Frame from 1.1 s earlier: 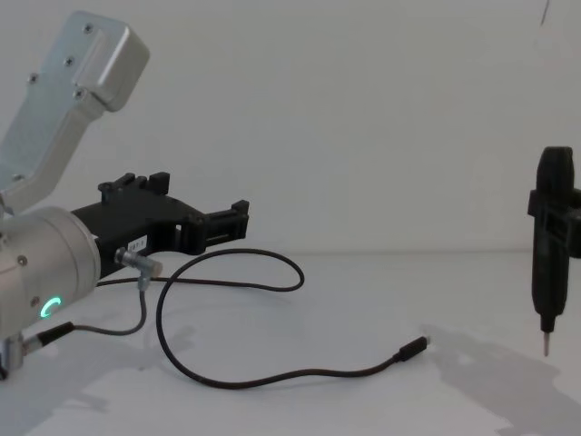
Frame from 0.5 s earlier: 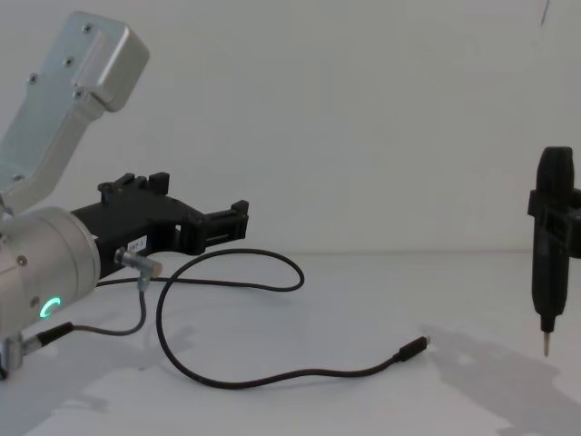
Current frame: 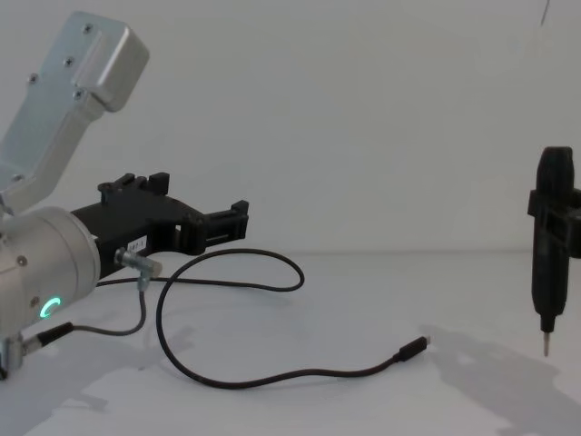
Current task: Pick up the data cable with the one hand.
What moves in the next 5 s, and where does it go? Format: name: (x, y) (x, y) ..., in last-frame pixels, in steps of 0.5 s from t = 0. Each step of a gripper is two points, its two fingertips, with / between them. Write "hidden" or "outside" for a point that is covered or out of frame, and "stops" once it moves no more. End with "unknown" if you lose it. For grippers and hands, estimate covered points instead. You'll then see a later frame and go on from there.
black data cable: (216, 320) (216, 320) (216, 320) (216, 320) (216, 320) (216, 320) (214, 319) (210, 316) (205, 313) (203, 311) (212, 302)
black test pen: (552, 243) (552, 243) (552, 243) (552, 243) (552, 243) (552, 243) (552, 243) (552, 243) (552, 243) (555, 232) (566, 154)
left gripper: (242, 213)/(162, 183) (257, 218)/(179, 185) (290, 243)/(221, 203) (315, 295)/(258, 246) (323, 348)/(276, 299) (331, 364)/(287, 320) (331, 369)/(292, 331) (323, 366)/(297, 339) (314, 363)/(302, 347) (310, 361)/(305, 351) (328, 339)/(324, 330)
right gripper: (536, 205)/(554, 198) (536, 205)/(554, 198) (536, 205)/(554, 198) (536, 205)/(554, 198) (536, 205)/(554, 198) (536, 205)/(554, 198) (536, 205)/(554, 198) (536, 205)/(554, 198) (536, 205)/(554, 198) (539, 195)/(557, 188) (556, 112)/(573, 108)

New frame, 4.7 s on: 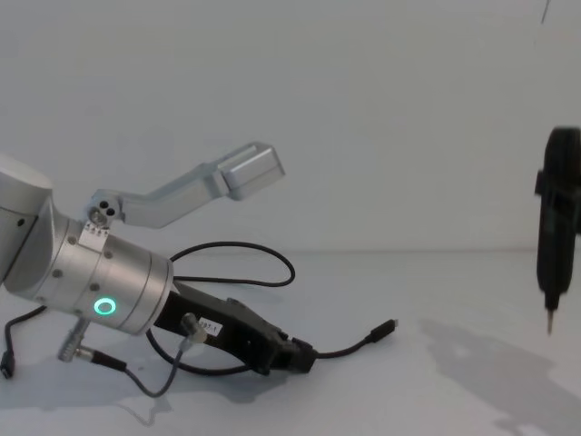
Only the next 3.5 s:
black data cable: (203, 311) (218, 296) (227, 287) (229, 285) stops
black test pen: (558, 222) (571, 109) (564, 74) (546, 88) (527, 101) (514, 115) (508, 128) (505, 137)
left gripper: (310, 361)/(306, 351) (340, 325)/(336, 316) (358, 307)/(352, 297) (361, 303)/(356, 293) (364, 300)/(359, 290) stops
right gripper: (542, 185)/(560, 179) (565, 63)/(579, 60) (563, 17)/(579, 21) (544, 35)/(560, 39) (526, 54)/(541, 56) (511, 70)/(527, 72) (505, 83)/(521, 85) (502, 93)/(518, 95)

